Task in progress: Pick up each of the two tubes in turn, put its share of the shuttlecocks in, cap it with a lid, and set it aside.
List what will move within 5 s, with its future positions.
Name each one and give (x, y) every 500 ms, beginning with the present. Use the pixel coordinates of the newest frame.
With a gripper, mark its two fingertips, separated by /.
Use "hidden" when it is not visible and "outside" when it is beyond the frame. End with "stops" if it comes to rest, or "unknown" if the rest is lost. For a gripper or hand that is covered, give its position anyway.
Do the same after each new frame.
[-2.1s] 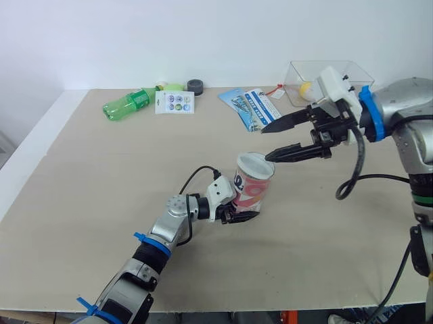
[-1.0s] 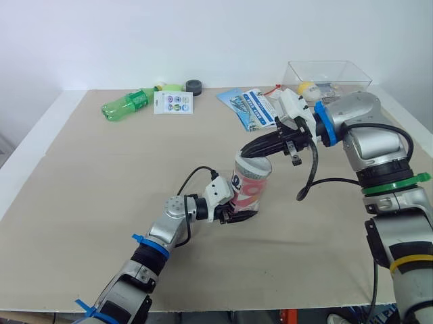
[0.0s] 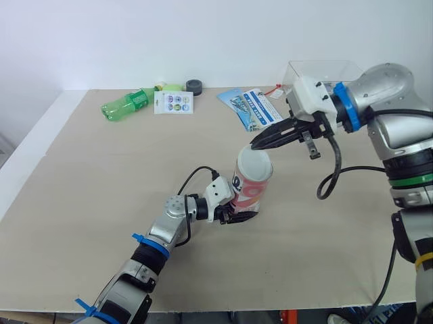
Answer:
pink shuttlecock tube: (250, 184) (251, 184) (251, 184) (250, 184) (250, 184) (250, 184) (250, 184) (244, 183) (240, 184) (236, 185) (235, 186)
white round lid: (254, 163) (255, 163) (256, 163) (254, 164) (253, 164) (252, 164) (254, 165) (246, 165) (242, 166) (238, 166) (237, 167)
left gripper: (250, 186)/(258, 213) (250, 186)/(258, 213) (250, 186)/(258, 213) (250, 186)/(258, 212) (250, 186)/(258, 212) (250, 186)/(258, 212) (250, 186)/(258, 213) (246, 185)/(255, 211) (243, 186)/(251, 212) (240, 186)/(248, 212) (239, 187)/(247, 213)
right gripper: (250, 143)/(251, 148) (250, 144)/(251, 149) (250, 146)/(251, 151) (247, 151)/(248, 156) (244, 156)/(245, 161) (243, 161)/(244, 165) (246, 163)/(247, 167) (235, 164)/(237, 168) (231, 165)/(232, 169) (225, 164)/(227, 169) (223, 165)/(224, 169)

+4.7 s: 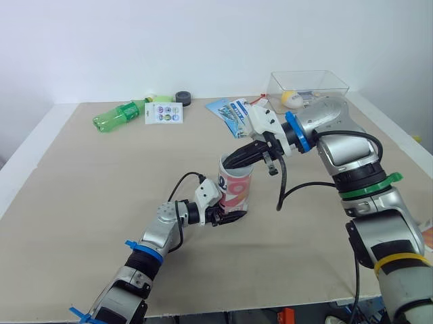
pink shuttlecock tube: (235, 185) (235, 187) (239, 189) (242, 190) (241, 193) (242, 194) (240, 195) (231, 198) (228, 198) stops
white round lid: (237, 166) (237, 168) (242, 171) (246, 174) (245, 177) (246, 178) (244, 179) (235, 183) (231, 183) stops
left gripper: (238, 186)/(247, 212) (239, 188)/(247, 213) (241, 190)/(249, 217) (243, 192)/(251, 220) (238, 194)/(245, 224) (218, 194)/(226, 224) (202, 200)/(212, 230) (199, 203)/(209, 234) stops
right gripper: (223, 163)/(224, 168) (223, 167)/(225, 170) (255, 155)/(252, 167) (287, 143)/(280, 163) (277, 167)/(270, 194) (249, 195)/(244, 224) (238, 197)/(232, 227) (227, 199)/(220, 229) (221, 199)/(214, 230) (216, 198)/(210, 229) (216, 201)/(210, 227)

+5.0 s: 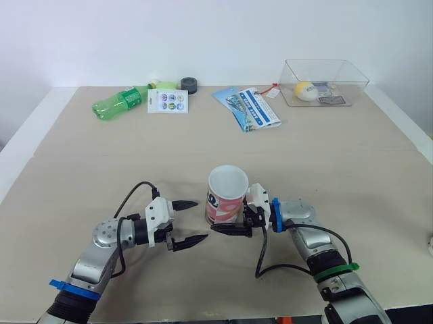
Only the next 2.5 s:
pink shuttlecock tube: (226, 196) (284, 162) (379, 164) (393, 170) (394, 175) (392, 175)
white round lid: (228, 182) (291, 145) (390, 146) (410, 153) (416, 156) (415, 156)
left gripper: (198, 203)/(208, 235) (204, 200)/(214, 232) (212, 194)/(220, 227) (215, 195)/(223, 228) (216, 193)/(224, 226) (219, 195)/(227, 227)
right gripper: (216, 201)/(210, 227) (278, 171)/(258, 186) (374, 178)/(345, 179) (384, 185)/(356, 185) (379, 194)/(347, 196) (369, 210)/(330, 211)

